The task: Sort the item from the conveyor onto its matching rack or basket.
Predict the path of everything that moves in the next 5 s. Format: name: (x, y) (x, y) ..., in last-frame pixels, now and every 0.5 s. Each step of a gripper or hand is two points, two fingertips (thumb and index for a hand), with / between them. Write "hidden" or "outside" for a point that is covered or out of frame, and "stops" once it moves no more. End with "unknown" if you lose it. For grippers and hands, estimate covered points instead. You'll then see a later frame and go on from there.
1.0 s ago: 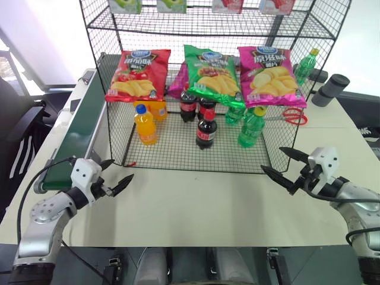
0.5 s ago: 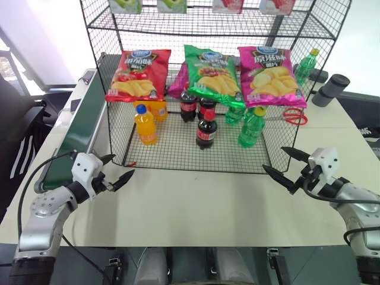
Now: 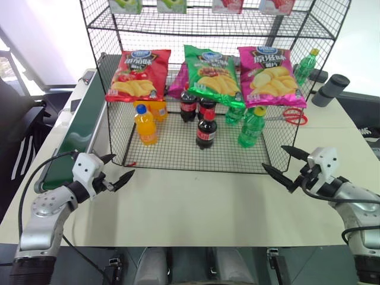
cola bottle with red cap: (206, 130) (206, 130) (205, 130) (181, 111) (124, 66) (91, 34) (100, 52) (94, 64) (85, 76) (77, 94) (64, 115)
left gripper: (116, 154)/(135, 169) (116, 154)/(135, 169) (116, 154)/(135, 169) (117, 154)/(136, 169) (118, 154)/(137, 168) (118, 153)/(137, 168) (118, 155)/(137, 170) (90, 145)/(115, 154) (47, 138)/(78, 137) (47, 139)/(78, 137) (42, 141)/(74, 138)
right gripper: (261, 163)/(280, 146) (259, 164)/(278, 147) (258, 163)/(278, 147) (257, 162)/(277, 145) (256, 160)/(275, 143) (254, 157)/(273, 141) (253, 158)/(271, 141) (246, 156)/(265, 138) (225, 159)/(241, 140) (194, 176)/(207, 151) (184, 186)/(197, 160)
human hand: outside outside (182, 111)/(190, 120) (179, 91)/(188, 96) (115, 45)/(125, 47) (79, 18)/(87, 14) (87, 30)/(99, 27) outside outside outside outside

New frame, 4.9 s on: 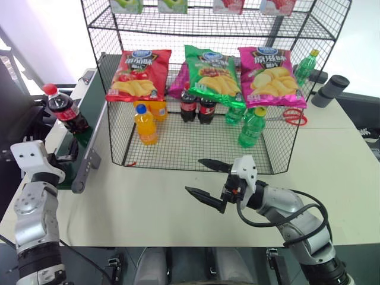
cola bottle with red cap: (67, 110) (50, 135) (44, 144) (83, 128) (179, 156) (191, 160) (199, 146) (203, 135) (203, 130) stops
left gripper: (43, 140)/(75, 137) (40, 142)/(72, 140) (43, 143)/(70, 141) (90, 129)/(114, 138) (188, 159)/(194, 179) (197, 163)/(202, 185) (176, 152)/(186, 175) (154, 150)/(171, 170) (147, 150)/(166, 167) (149, 146)/(167, 164) (126, 146)/(146, 162)
right gripper: (185, 186)/(198, 160) (183, 186)/(197, 159) (183, 183)/(196, 157) (182, 176)/(196, 151) (178, 173)/(191, 147) (180, 173)/(194, 151) (188, 154)/(205, 137) (192, 137)/(210, 129) (191, 130)/(211, 125) (203, 136)/(221, 124) (246, 153)/(266, 138)

